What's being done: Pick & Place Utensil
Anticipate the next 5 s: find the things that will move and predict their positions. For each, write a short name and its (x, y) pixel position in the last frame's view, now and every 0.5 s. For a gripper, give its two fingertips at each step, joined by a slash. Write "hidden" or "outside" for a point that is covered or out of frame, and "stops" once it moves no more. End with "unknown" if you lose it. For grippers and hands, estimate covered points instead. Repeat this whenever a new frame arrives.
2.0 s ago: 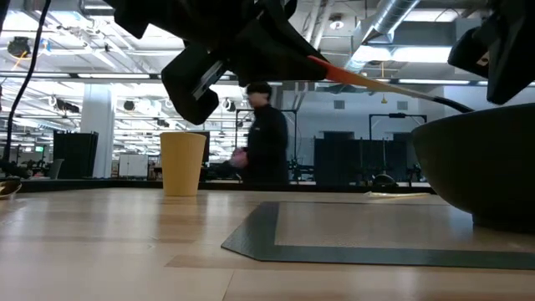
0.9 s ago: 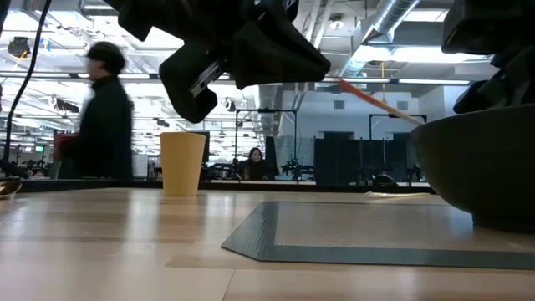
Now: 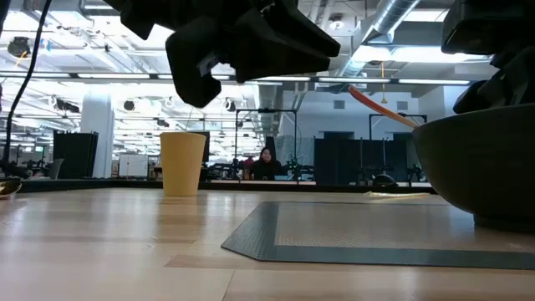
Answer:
robot's left gripper: (338, 51)/(329, 64) (338, 54)/(330, 62) (337, 54)/(330, 60) (314, 26)/(314, 22) (242, 56)/(244, 49) (198, 104)/(202, 99) (142, 154)/(147, 152) (57, 182)/(64, 181) outside outside outside
robot's right gripper: (505, 159)/(505, 159) (501, 145)/(501, 145) (482, 91)/(482, 91) (420, 59)/(420, 59) (369, 40)/(369, 40) (340, 42)/(340, 42) (328, 49)/(328, 49) (327, 53)/(327, 53) stops

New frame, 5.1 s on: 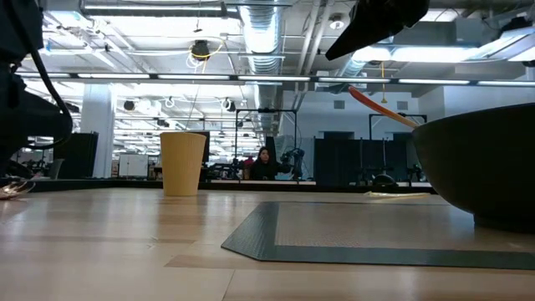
green-handled metal spoon: (3, 193) (23, 192) (91, 163) (175, 88) (236, 89) (297, 89) (327, 76) (329, 55) (328, 38) (336, 40) (344, 39)
robot's left gripper: outside (17, 201)/(19, 201) (113, 174)/(113, 174) (207, 56)/(207, 55) (293, 36)/(293, 34) (320, 82)/(321, 81) (354, 68)/(355, 67) (355, 50)/(356, 48) (358, 29)/(359, 27) (359, 39)/(360, 33) (368, 34)/(369, 17)
robot's right gripper: (328, 56)/(328, 56) (328, 56)/(328, 56) (327, 55)/(327, 55) (326, 53)/(326, 53) (339, 48)/(339, 48) (397, 26)/(395, 27) (413, 3)/(396, 6) (413, 16)/(383, 11) (403, 10)/(388, 10) (408, 13)/(407, 13) (415, 4)/(414, 5)

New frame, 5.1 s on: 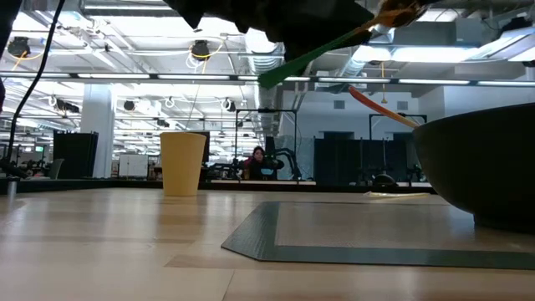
green-handled metal spoon: (346, 38) (403, 62) (412, 21) (411, 5) (409, 6) (407, 14) (406, 22) (408, 10) (402, 45) (397, 112) (417, 113)
robot's left gripper: (369, 37)/(370, 23) (363, 3)/outside (366, 15)/(367, 9) (361, 26)/(362, 21) (364, 13)/(364, 13) (361, 4)/(361, 4) (339, 22)/(339, 22) (322, 34)/(322, 34) (337, 22)/(337, 22) (356, 80)/(356, 80) (385, 72)/(384, 72)
robot's right gripper: outside (483, 18)/(483, 18) outside outside outside outside outside (465, 12)/(435, 22) (448, 59)/(428, 57) (428, 68)/(416, 65) (428, 67)/(416, 65)

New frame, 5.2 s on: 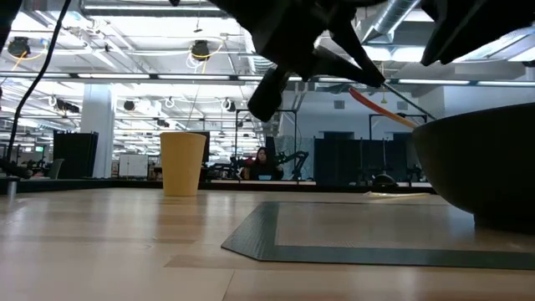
orange-handled utensil: (431, 134) (433, 130) (434, 130) (439, 126) (443, 124) (443, 126) (442, 129) stops
green-handled metal spoon: (425, 113) (430, 116) (434, 125) (440, 130) (445, 132) (446, 135) (446, 139) (447, 143) stops
robot's left gripper: (382, 79)/(382, 79) (385, 82)/(385, 83) (380, 91)/(380, 91) (389, 89)/(387, 92) (390, 89)/(387, 92) (391, 88)/(388, 92) (395, 83)/(386, 95) (418, 41)/(400, 71) (409, 32)/(393, 62) outside outside
robot's right gripper: (440, 61)/(424, 63) outside outside outside outside outside outside outside outside outside outside

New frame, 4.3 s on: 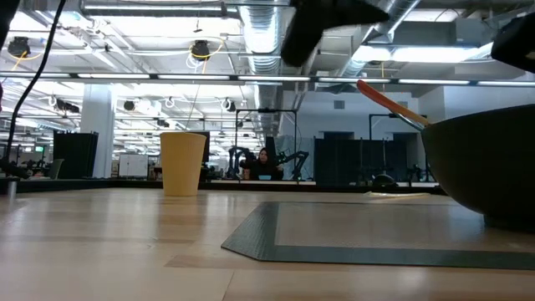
yellow paper cup: (182, 163) (182, 163) (182, 163) (182, 163) (182, 163) (182, 163) (182, 163) (190, 158) (199, 153) (212, 140) (237, 105)
robot's left gripper: outside/(389, 17) outside outside (239, 38)/(244, 37) (223, 86)/(228, 84) (211, 112)/(217, 110) (195, 130)/(202, 128) (186, 142)/(192, 141) (198, 135)/(199, 135) (217, 114)/(217, 114) (235, 68)/(235, 68)
robot's right gripper: outside outside (530, 70)/(506, 85) (429, 102)/(418, 108) (386, 113)/(383, 114) (365, 112)/(364, 114) (339, 100)/(339, 103) (334, 98)/(334, 101) stops

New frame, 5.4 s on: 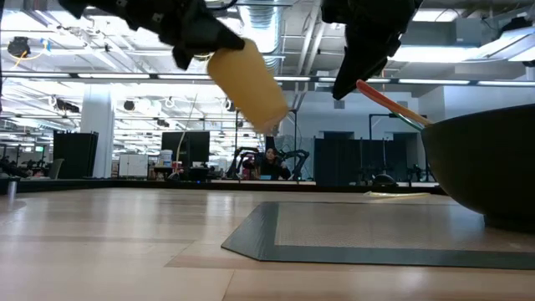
yellow paper cup: (249, 85) (284, 98) (311, 113) (307, 134) (307, 156) (307, 156) (314, 158) (318, 160) stops
robot's left gripper: (243, 48)/(243, 48) (291, 55)/(291, 55) (310, 75)/(310, 75) (307, 96)/(307, 96) (307, 123)/(307, 123) (304, 128)/(304, 128) (318, 106)/(318, 106) (321, 99)/(322, 98) (326, 87)/(328, 85) (328, 83)/(330, 81) (330, 79)/(332, 76)
robot's right gripper: (335, 94)/(335, 97) (377, 113)/(376, 114) (402, 60)/(398, 64) (423, 53)/(418, 59) (419, 44)/(414, 52) (416, 54)/(411, 61) (414, 54)/(410, 60) (406, 54)/(403, 60) (382, 110)/(383, 109) (385, 148)/(386, 147) (384, 155)/(383, 154)

